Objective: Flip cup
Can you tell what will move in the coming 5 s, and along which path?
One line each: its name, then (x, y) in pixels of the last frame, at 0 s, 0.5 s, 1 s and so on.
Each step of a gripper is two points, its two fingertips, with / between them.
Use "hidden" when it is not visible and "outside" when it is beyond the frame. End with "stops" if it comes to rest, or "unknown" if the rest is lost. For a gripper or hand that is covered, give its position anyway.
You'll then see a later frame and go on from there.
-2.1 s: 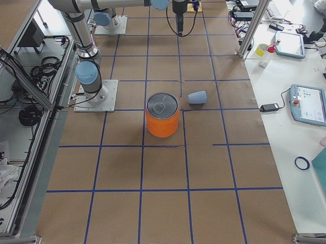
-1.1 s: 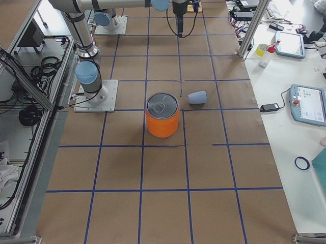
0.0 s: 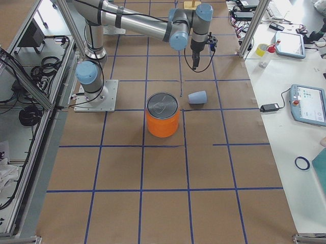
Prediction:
light blue cup: (197, 98) (197, 98) (197, 98) (197, 98) (197, 98) (198, 98) (200, 92) (200, 83) (198, 72) (197, 60) (195, 53)
robot's right gripper: (194, 59)/(194, 70) (194, 80)/(197, 90) (189, 87)/(193, 97) (192, 91)/(196, 101) (194, 95)/(198, 105) (197, 100)/(198, 104) (199, 98)/(200, 100) (200, 85)/(201, 87) (199, 72)/(200, 73) (197, 62)/(199, 62) (194, 57)/(196, 57)

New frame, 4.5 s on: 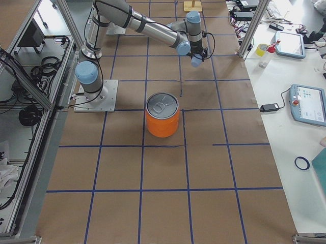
light blue cup: (197, 60) (195, 53) (193, 46) (189, 46) (189, 45) stops
robot's left gripper: outside outside outside outside outside outside outside outside outside outside (178, 4)/(179, 11)
robot's right gripper: (197, 62)/(199, 62) (194, 56)/(196, 56) (192, 48)/(194, 48) (188, 48)/(190, 48) (181, 45)/(191, 44) (185, 39)/(197, 38) (196, 36)/(208, 39) (194, 39)/(204, 44) (189, 36)/(194, 44) (185, 36)/(188, 45) (185, 34)/(188, 43)

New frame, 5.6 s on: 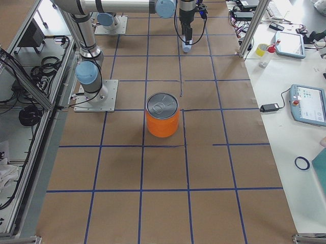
light blue cup: (186, 45) (187, 45) (187, 45) (187, 45) (187, 45) (188, 41) (189, 35) (190, 28) (191, 25) (193, 24) (194, 22)
robot's left gripper: (186, 24)/(189, 25) (190, 33)/(193, 32) (189, 39)/(192, 38) (187, 41)/(190, 40) (188, 41)/(190, 40) (189, 40)/(189, 40) (191, 36)/(191, 36) (193, 28)/(193, 29) (194, 21)/(194, 22) (198, 20)/(198, 20) (198, 22)/(198, 22)

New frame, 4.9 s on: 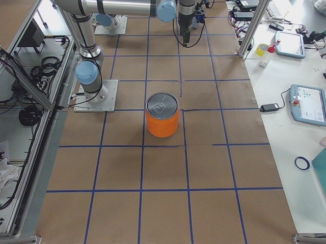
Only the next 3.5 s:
robot's left gripper: (198, 21)/(198, 22) (198, 21)/(198, 23) (198, 15)/(200, 22) (197, 3)/(199, 11) outside/(185, 1) outside/(171, 3) outside/(171, 3) outside/(176, 2)

